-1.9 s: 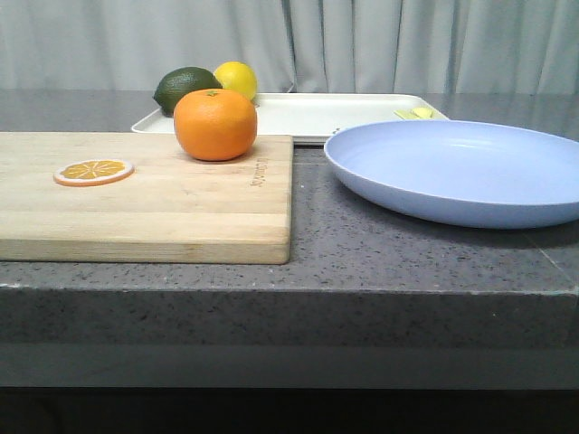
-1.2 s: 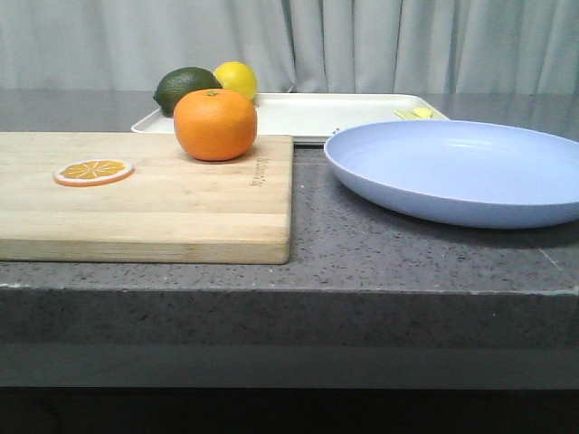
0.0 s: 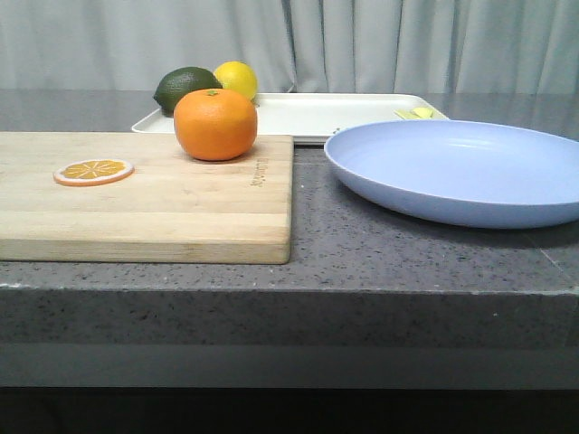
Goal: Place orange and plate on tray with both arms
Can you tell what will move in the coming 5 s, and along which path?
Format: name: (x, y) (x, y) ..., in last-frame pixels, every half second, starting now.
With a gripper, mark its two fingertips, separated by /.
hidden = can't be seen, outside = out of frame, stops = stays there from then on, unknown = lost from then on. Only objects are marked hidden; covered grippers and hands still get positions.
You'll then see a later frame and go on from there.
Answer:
whole orange: (215, 125) (215, 125) (215, 125) (215, 125) (215, 125) (215, 125) (216, 124) (322, 55) (456, 134) (463, 149) (465, 149)
left gripper: outside outside outside outside (140, 33)/(231, 34) (177, 115)/(266, 134) (184, 134)/(258, 151) (287, 67)/(373, 84) (419, 144)/(508, 168) (412, 155)/(517, 185) outside

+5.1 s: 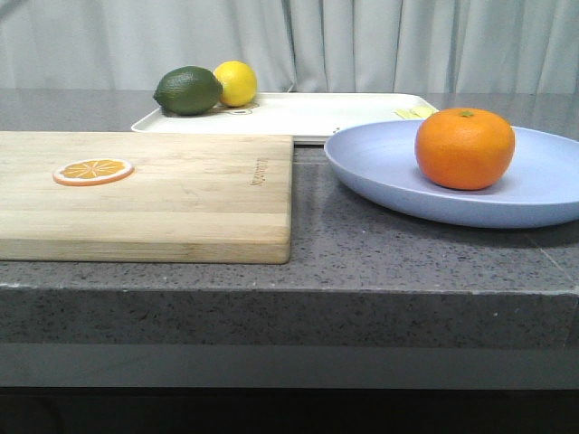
whole orange: (465, 149) (465, 149) (465, 149) (465, 149) (465, 149) (465, 149) (459, 148) (455, 146) (445, 122) (427, 80) (373, 72)
light blue plate: (470, 174) (470, 174) (470, 174) (470, 174) (470, 174) (470, 174) (464, 173) (460, 172) (450, 146) (433, 104) (377, 93)
right gripper: outside outside outside outside outside (572, 184)/(577, 210) (576, 183)/(577, 206) (577, 182)/(577, 204) (565, 151)/(569, 172) (542, 101)/(553, 119) (471, 88)/(481, 104)

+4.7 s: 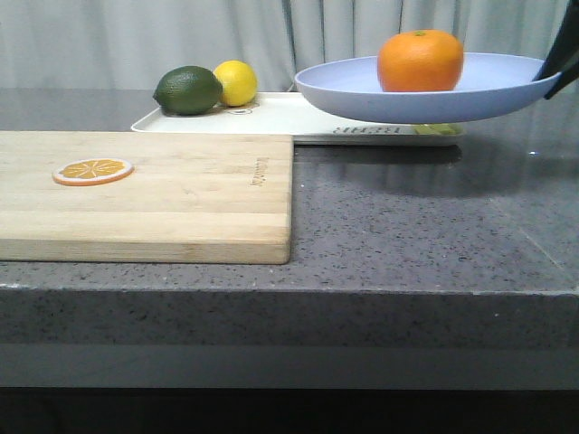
whole orange: (421, 64) (343, 77) (312, 89) (312, 95) stops
light blue plate: (427, 88) (345, 96) (312, 104) (312, 109) stops
right gripper: (534, 81)/(546, 99) (432, 92)/(440, 108) (389, 104)/(395, 119) (389, 99)/(409, 115) (391, 82)/(432, 100) outside outside outside outside outside outside

